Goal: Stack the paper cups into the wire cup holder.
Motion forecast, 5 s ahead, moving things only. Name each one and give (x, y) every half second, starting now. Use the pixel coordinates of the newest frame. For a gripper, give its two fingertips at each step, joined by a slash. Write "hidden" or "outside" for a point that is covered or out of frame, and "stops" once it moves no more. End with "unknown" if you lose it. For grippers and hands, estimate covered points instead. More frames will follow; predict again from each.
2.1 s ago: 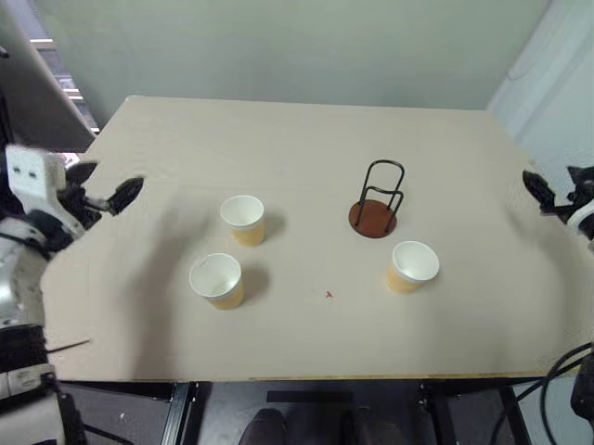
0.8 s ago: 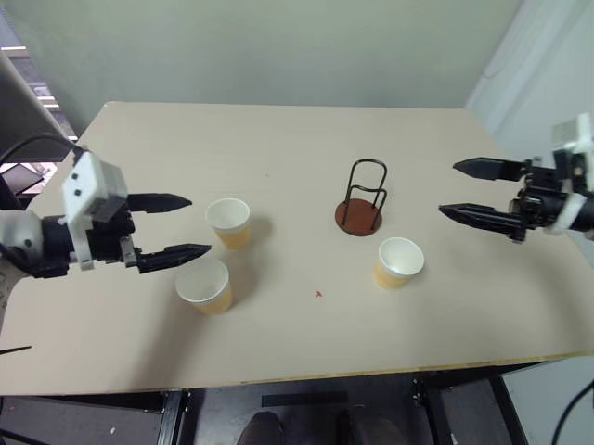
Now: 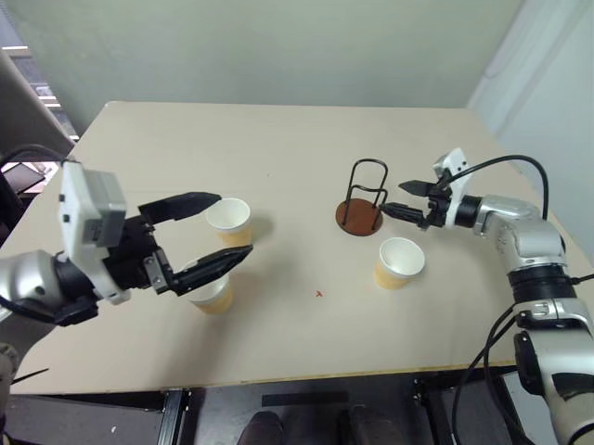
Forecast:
wire cup holder with wooden base: (361, 200) (363, 200) (346, 209) (325, 248) (323, 270) stops
yellow and white paper cup: (399, 262) (401, 263) (401, 263) (400, 263) (399, 263) (399, 263) (401, 264) (399, 264) (392, 264) (397, 239) (362, 234)
left gripper: (222, 197)/(253, 247) (213, 201)/(245, 249) (212, 229)/(230, 285) (209, 245)/(222, 303) (202, 245)/(215, 302) (200, 237)/(215, 294) (195, 205)/(222, 259) (205, 203)/(236, 256) (210, 224)/(235, 276) stops
right gripper: (398, 185)/(379, 207) (381, 193)/(373, 203) (368, 200)/(363, 205) (348, 238)/(346, 245) (340, 260)/(338, 272) (357, 252)/(354, 291) (398, 239)/(399, 280) (386, 253)/(389, 291) (387, 271)/(385, 279) (403, 239)/(397, 249) (372, 225)/(370, 244)

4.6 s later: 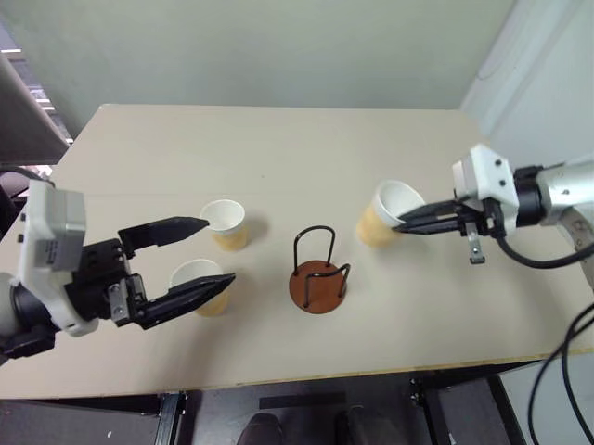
yellow and white paper cup: (390, 213) (355, 239) (321, 264) (323, 269) (322, 269) (321, 269) (323, 269) (327, 270) stops
yellow and white paper cup: (200, 287) (201, 286) (202, 286) (205, 286) (199, 285) (196, 284) (239, 258) (325, 210) (322, 230) (321, 244) (325, 256)
yellow and white paper cup: (225, 224) (226, 224) (227, 223) (230, 223) (229, 223) (228, 223) (230, 223) stops
left gripper: (210, 222)/(236, 275) (213, 222)/(239, 274) (217, 222)/(243, 273) (197, 235)/(223, 283) (194, 269)/(210, 312) (196, 282)/(209, 306) (234, 261)/(248, 275) (313, 216)/(327, 237) (316, 238)/(322, 254) (314, 248)/(315, 267) (275, 210)/(272, 247)
right gripper: (397, 217)/(391, 229) (366, 227)/(365, 248) (335, 237)/(340, 266) (402, 173)/(416, 236) (467, 164)/(489, 232) (476, 167)/(498, 236) (476, 167)/(493, 235) (473, 167)/(485, 235) (479, 171)/(484, 238) (476, 174)/(479, 241) (474, 179)/(477, 244)

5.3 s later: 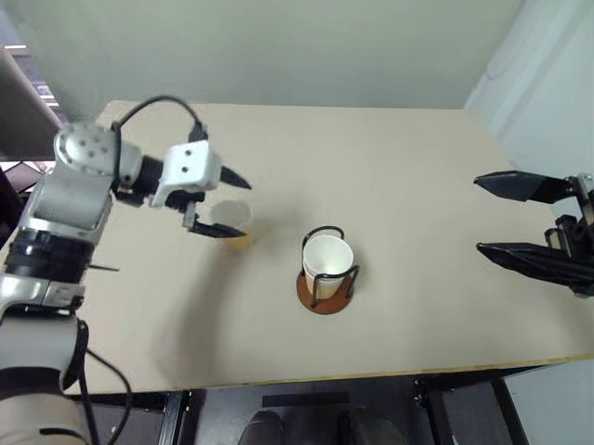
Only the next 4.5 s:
yellow and white paper cup: (231, 224) (238, 222) (238, 222) (286, 180) (346, 195) (336, 231) (331, 239) (340, 257) stops
left gripper: (251, 187)/(247, 235) (250, 210)/(245, 250) (245, 225)/(249, 235) (285, 184)/(292, 197) (341, 200)/(347, 217) (334, 239)/(336, 251) (329, 249)/(329, 260) (354, 231)/(316, 276) (349, 197)/(326, 248) (320, 153)/(311, 211)
right gripper: (473, 182)/(476, 246) (475, 179)/(477, 245) (477, 181)/(476, 247) (475, 186)/(472, 252) (477, 190)/(470, 258) (480, 186)/(471, 254) (477, 193)/(468, 259) (472, 204)/(460, 270) (471, 208)/(459, 275) (468, 195)/(459, 260)

